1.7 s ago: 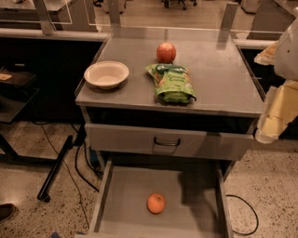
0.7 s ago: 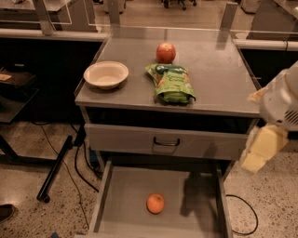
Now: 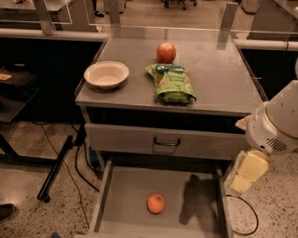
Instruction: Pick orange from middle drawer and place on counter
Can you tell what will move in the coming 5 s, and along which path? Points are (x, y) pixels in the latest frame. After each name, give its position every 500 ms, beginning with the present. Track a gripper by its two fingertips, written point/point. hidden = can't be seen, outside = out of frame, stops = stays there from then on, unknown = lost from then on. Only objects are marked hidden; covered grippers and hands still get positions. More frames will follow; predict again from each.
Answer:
robot gripper: (234, 193)/(236, 124) (222, 202)/(226, 137) (210, 204)/(217, 147) (204, 211)/(212, 156) (199, 215)/(208, 164) (196, 221)/(207, 172) (195, 226)/(208, 177) (191, 231)/(203, 183) (182, 235)/(195, 190) (175, 236)/(190, 194) (169, 229)/(188, 192)

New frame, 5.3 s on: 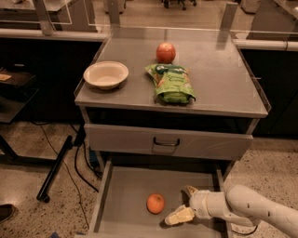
robot gripper: (167, 222)/(187, 188) (164, 224)/(184, 191) (160, 225)/(180, 193) (154, 225)/(176, 194) (149, 225)/(173, 196) (145, 222)/(169, 193) (143, 219)/(168, 191) (143, 218)/(167, 192) (145, 214)/(164, 193) (146, 210)/(162, 195) (151, 206)/(166, 193)

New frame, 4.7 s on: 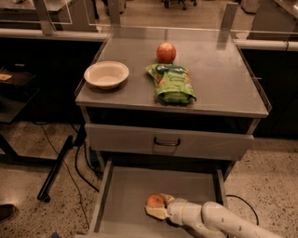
orange: (156, 204) (162, 200) (169, 197) (180, 188) (183, 185) (194, 177) (204, 168) (214, 159) (232, 143) (246, 129) (245, 122)
robot gripper: (147, 209)/(161, 195) (153, 205)/(168, 192) (159, 200)/(176, 188) (169, 192)/(187, 179) (172, 189)/(190, 176) (182, 180)/(201, 167) (191, 172)/(210, 158) (200, 162)/(221, 149) (216, 145)/(239, 133) (229, 131)/(254, 119) (228, 123)/(254, 113)

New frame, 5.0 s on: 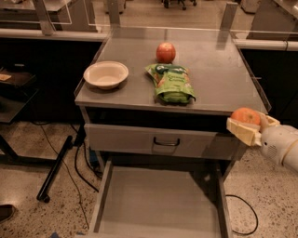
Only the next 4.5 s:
orange: (245, 122) (245, 90) (244, 82) (243, 77) (239, 69) (236, 69) (236, 82) stops
robot gripper: (228, 123)/(254, 113) (227, 93)/(254, 81) (226, 85)/(253, 73) (225, 80)/(251, 68) (222, 73)/(247, 62) (220, 72)/(243, 61) (220, 85)/(243, 74) stops

